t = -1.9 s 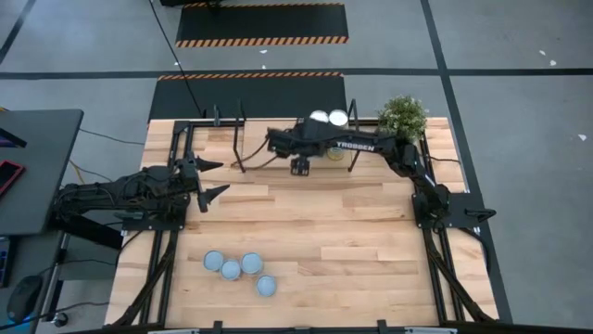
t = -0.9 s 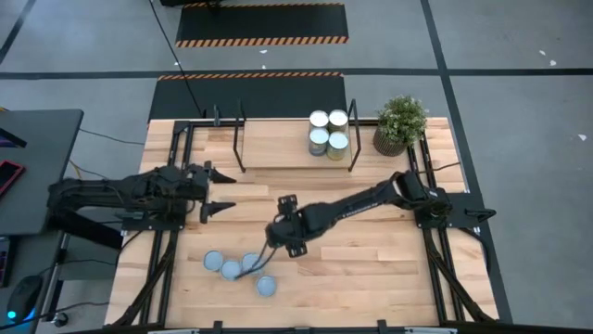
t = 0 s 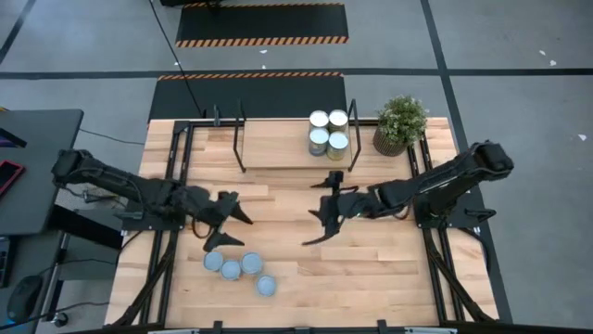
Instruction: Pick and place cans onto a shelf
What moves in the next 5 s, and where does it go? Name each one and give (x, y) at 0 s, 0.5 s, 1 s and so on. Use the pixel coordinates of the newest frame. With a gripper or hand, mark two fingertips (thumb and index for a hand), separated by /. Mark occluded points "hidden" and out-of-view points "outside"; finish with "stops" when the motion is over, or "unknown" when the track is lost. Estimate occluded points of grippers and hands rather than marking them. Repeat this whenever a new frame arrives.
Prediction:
robot's left gripper: (253, 224)/(245, 244) (240, 244)/(236, 267) (219, 254)/(217, 276) (200, 255)/(201, 277) (203, 250)/(203, 276) (214, 248)/(215, 273) (213, 244)/(214, 264) (221, 229)/(217, 248) (255, 187)/(251, 205) (287, 143)/(286, 161) (286, 132)/(281, 149)
robot's right gripper: (308, 210)/(310, 187) (311, 198)/(317, 174) (311, 202)/(317, 179) (311, 203)/(316, 180) (311, 205)/(316, 181) (311, 205)/(316, 181) (311, 205)/(315, 181) (311, 205)/(316, 181) (318, 193)/(323, 170) (323, 183)/(329, 161) (329, 182)/(335, 160)

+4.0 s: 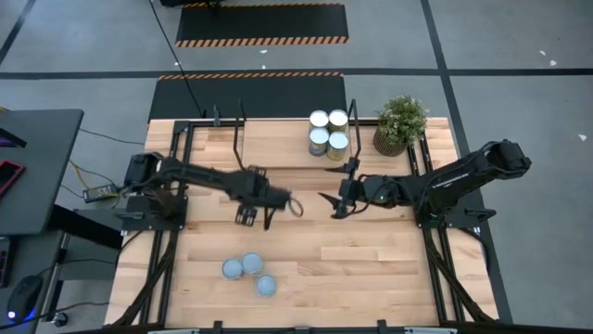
small tin can: hidden hidden hidden hidden (288, 138) (290, 138) (290, 138) (294, 137) (298, 135) stops
human hand: outside outside (257, 325)/(274, 321) (254, 324)/(271, 318) (247, 315)/(262, 304) (249, 309)/(262, 291) (237, 319)/(251, 297) (243, 318)/(257, 297) outside outside outside
robot's left gripper: (255, 187)/(251, 205) (287, 143)/(286, 161) (286, 132)/(281, 149) (289, 132)/(283, 153) (277, 113)/(274, 134) (285, 103)/(286, 125) (275, 110)/(276, 132) (279, 117)/(281, 138) (287, 106)/(291, 127) (279, 154)/(278, 175) (260, 212)/(258, 238)
robot's right gripper: (318, 193)/(323, 170) (323, 183)/(329, 161) (329, 182)/(335, 160) (329, 182)/(335, 160) (328, 182)/(335, 160) (328, 182)/(335, 160) (328, 182)/(335, 160) (328, 183)/(334, 161) stops

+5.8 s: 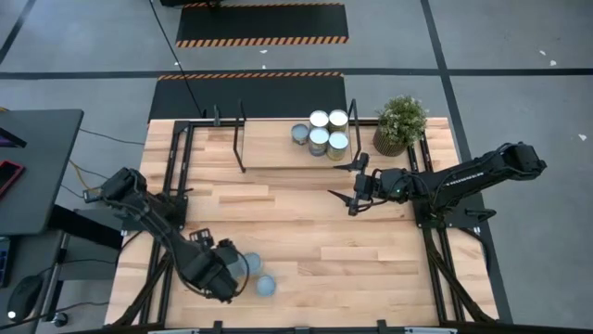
robot's left gripper: (210, 250)/(216, 273) (218, 261)/(224, 283) (231, 257)/(237, 279) (226, 247)/(232, 264) (248, 205)/(259, 219) (273, 162)/(283, 175) (270, 147)/(280, 160) (277, 145)/(285, 159) stops

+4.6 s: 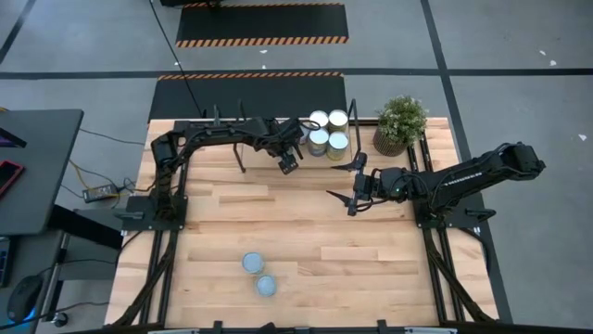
robot's left gripper: (280, 145)/(289, 160) (282, 147)/(290, 161) (281, 144)/(291, 162) (282, 141)/(293, 160) (289, 140)/(299, 159) (283, 144)/(289, 166) (266, 138)/(269, 160) (276, 136)/(281, 158) (283, 138)/(287, 161) stops

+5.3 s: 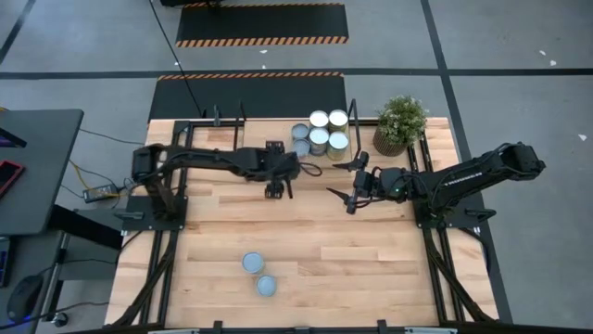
small tin can: (252, 263) (252, 263) (252, 263) hidden hidden hidden hidden hidden (270, 148) stops
robot's left gripper: (283, 156)/(282, 179) (275, 227)/(273, 252) (229, 241)/(231, 267) (240, 246)/(240, 272) (257, 245)/(256, 267) (262, 233)/(260, 251) (268, 185)/(269, 202) (266, 146)/(273, 159) (265, 142)/(273, 158) (261, 139)/(265, 160) (262, 124)/(265, 145)

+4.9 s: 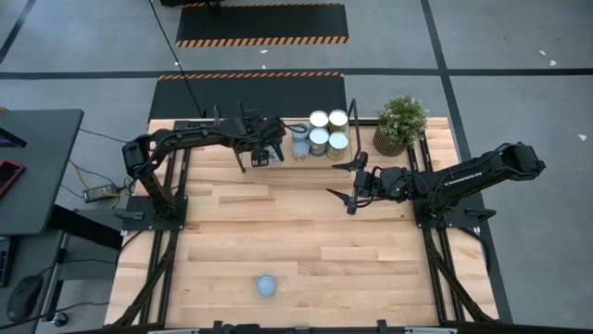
small tin can: (271, 152) (278, 149) (282, 148) stops
robot's left gripper: (260, 125)/(263, 146) (266, 127)/(270, 148) (267, 131)/(271, 152) (267, 121)/(273, 142) (250, 136)/(252, 157) (257, 202)/(256, 224) (264, 242)/(260, 267) (270, 262)/(269, 288) (268, 271)/(265, 297) (271, 275)/(265, 300) (273, 275)/(267, 300)

